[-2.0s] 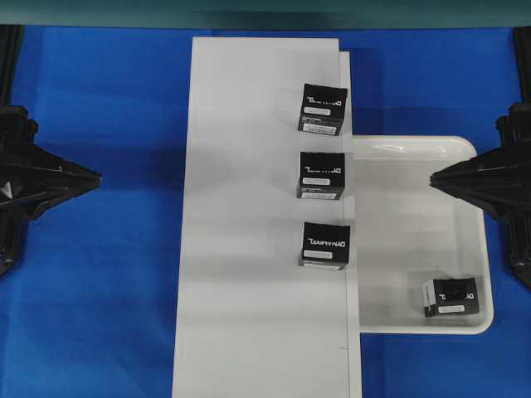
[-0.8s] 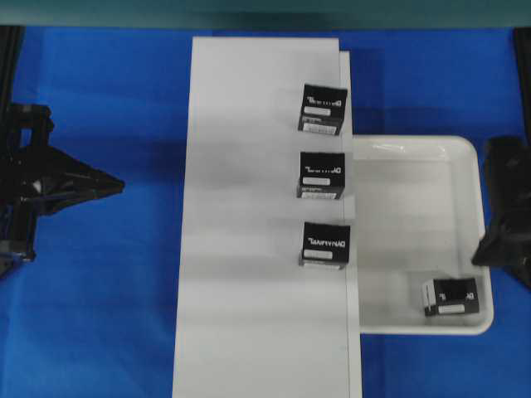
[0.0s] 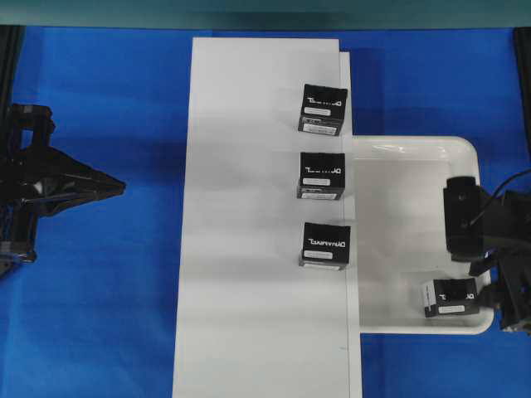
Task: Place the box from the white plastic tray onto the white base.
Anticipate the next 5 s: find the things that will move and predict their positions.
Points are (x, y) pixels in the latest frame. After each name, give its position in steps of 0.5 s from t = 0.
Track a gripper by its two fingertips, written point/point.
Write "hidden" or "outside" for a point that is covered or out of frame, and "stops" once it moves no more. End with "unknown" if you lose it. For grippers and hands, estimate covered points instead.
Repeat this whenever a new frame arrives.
black Dynamixel box: (451, 297) (451, 297) (451, 297) (451, 297) (451, 295) (452, 292) (455, 291) (462, 287) (467, 282) (386, 290) (331, 308)
robot's left gripper: (120, 191)/(120, 191) (124, 193)/(124, 193) (127, 194)/(127, 194) (127, 195)/(127, 195) (127, 197)/(127, 197) (128, 198)/(128, 198) (128, 198)/(128, 198) (127, 199)/(127, 199) (127, 199)/(127, 199) (126, 201)/(126, 201) (120, 215)/(120, 215)
robot's right gripper: (479, 312)/(474, 270) (477, 324)/(470, 263) (464, 325)/(458, 266) (456, 322)/(451, 264) (453, 322)/(448, 265) (453, 321)/(450, 267) (452, 312)/(453, 278) (473, 312)/(472, 271) (476, 308)/(474, 263) (387, 317)/(387, 270) (326, 335)/(327, 289)

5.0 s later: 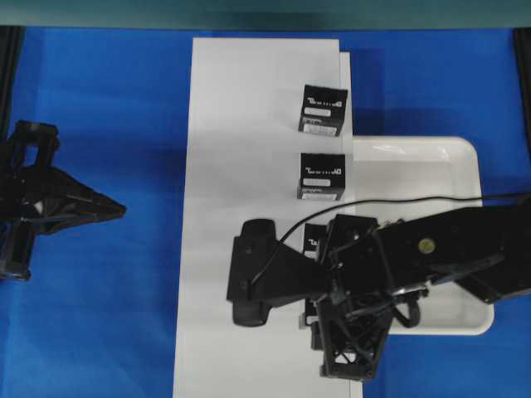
black Dynamixel box: (331, 308) (333, 315) (331, 325) stops
robot's left gripper: (120, 215)/(120, 215) (102, 212)/(102, 212) (101, 217)/(101, 217) (101, 217)/(101, 217) (101, 218)/(101, 218) (102, 218)/(102, 218) (101, 217)/(101, 217) (101, 217)/(101, 217) (99, 218)/(99, 218) (100, 221)/(100, 221) (96, 220)/(96, 220)
robot's right gripper: (326, 335)/(327, 289) (331, 341)/(331, 296) (327, 353)/(328, 311) (326, 354)/(326, 313) (325, 354)/(325, 312) (325, 354)/(325, 312) (318, 364)/(318, 297) (320, 362)/(320, 295) (340, 349)/(340, 275) (369, 337)/(364, 258) (427, 322)/(417, 243)

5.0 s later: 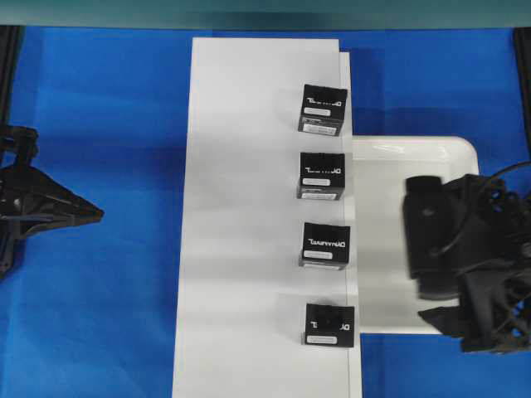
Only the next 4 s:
robot's left gripper: (96, 220)/(96, 220) (98, 218)/(98, 218) (97, 217)/(97, 217) (82, 211)/(82, 211) (81, 210)/(81, 210) stops
robot's right gripper: (427, 322)/(417, 243) (484, 305)/(466, 228) (514, 282)/(494, 205) (520, 277)/(500, 203) (514, 282)/(492, 207) (521, 274)/(499, 200) (524, 274)/(502, 200) (522, 274)/(501, 201) (522, 244)/(513, 175)

